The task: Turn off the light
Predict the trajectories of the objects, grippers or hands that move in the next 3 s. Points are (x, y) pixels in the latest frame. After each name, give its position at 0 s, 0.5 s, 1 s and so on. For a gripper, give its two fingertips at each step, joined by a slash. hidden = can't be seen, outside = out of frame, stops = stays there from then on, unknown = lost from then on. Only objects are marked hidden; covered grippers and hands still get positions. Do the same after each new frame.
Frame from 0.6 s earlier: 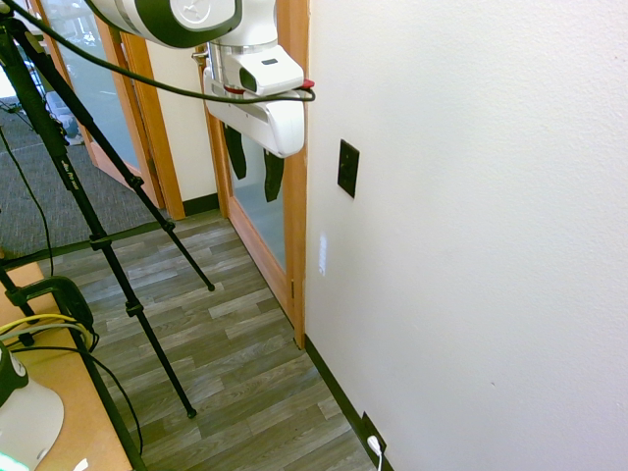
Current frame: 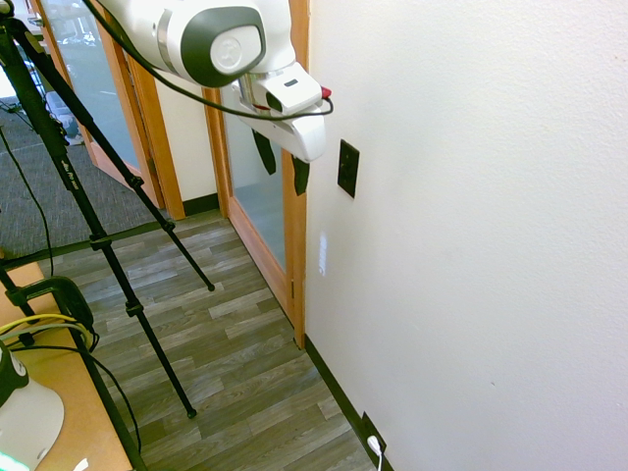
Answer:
gripper: (302, 189)/(276, 172) (331, 173)/(306, 158) (347, 170)/(324, 157) (350, 166)/(327, 152) (346, 169)/(336, 162) (345, 168)/(342, 165) (343, 168)/(343, 168)

